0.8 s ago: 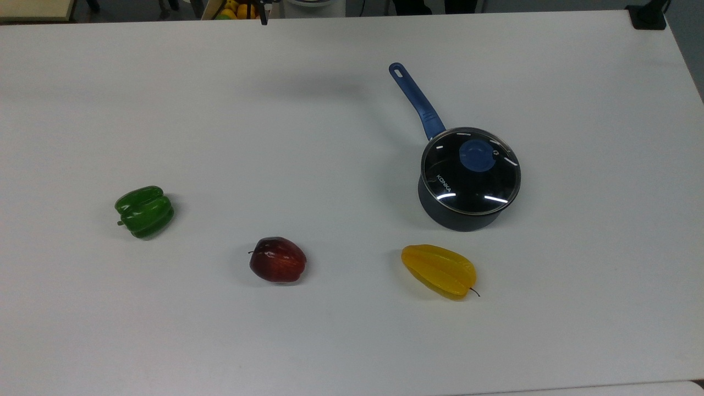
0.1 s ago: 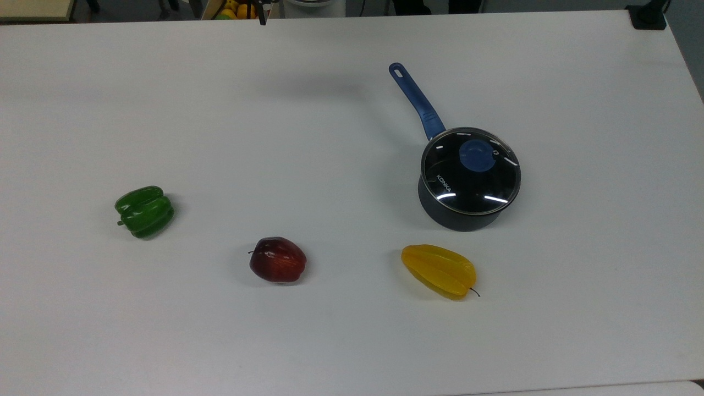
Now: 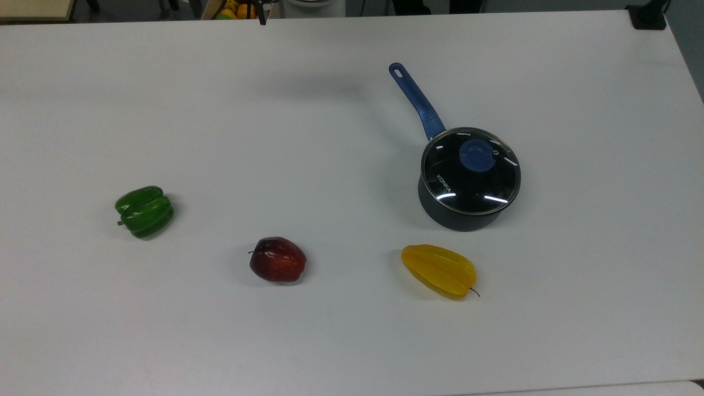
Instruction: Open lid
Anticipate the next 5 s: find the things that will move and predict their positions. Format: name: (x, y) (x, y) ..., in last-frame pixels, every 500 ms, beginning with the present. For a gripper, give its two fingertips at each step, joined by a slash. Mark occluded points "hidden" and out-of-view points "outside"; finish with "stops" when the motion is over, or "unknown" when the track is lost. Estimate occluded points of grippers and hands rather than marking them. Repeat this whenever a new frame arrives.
glass lid with blue knob: (471, 171) (471, 171) (471, 171) (471, 171) (471, 171) (471, 171) (471, 171) (470, 171) (469, 172) (478, 166) (436, 157)
gripper: (202, 14)/(262, 21) (237, 17)/(300, 19) (364, 50)/(425, 44) (442, 112)/(498, 103) (447, 148)/(500, 146) (450, 151)/(501, 149) (452, 154)/(496, 152) (452, 155)/(495, 153) (458, 157)/(491, 155) (467, 150)/(500, 148) (445, 133)/(481, 133)

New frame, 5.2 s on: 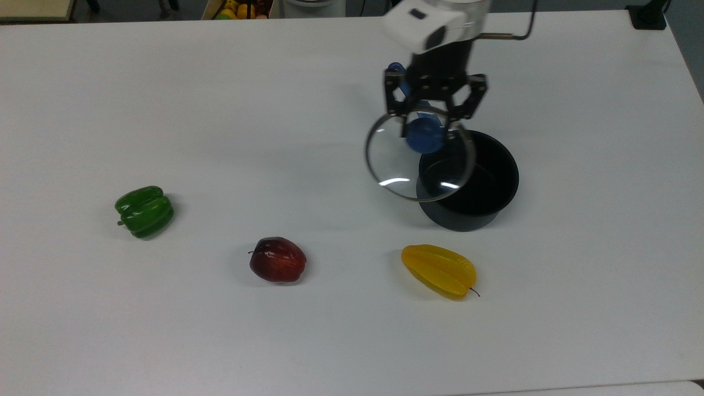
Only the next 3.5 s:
glass lid with blue knob: (420, 154) (306, 163) (256, 177) (254, 192) stops
gripper: (408, 133)/(445, 136) (284, 142)/(316, 152) (240, 157)/(270, 168) (240, 174)/(269, 184) (236, 172)/(271, 184) (224, 167)/(271, 183) (235, 97)/(290, 110) (231, 10)/(292, 15)

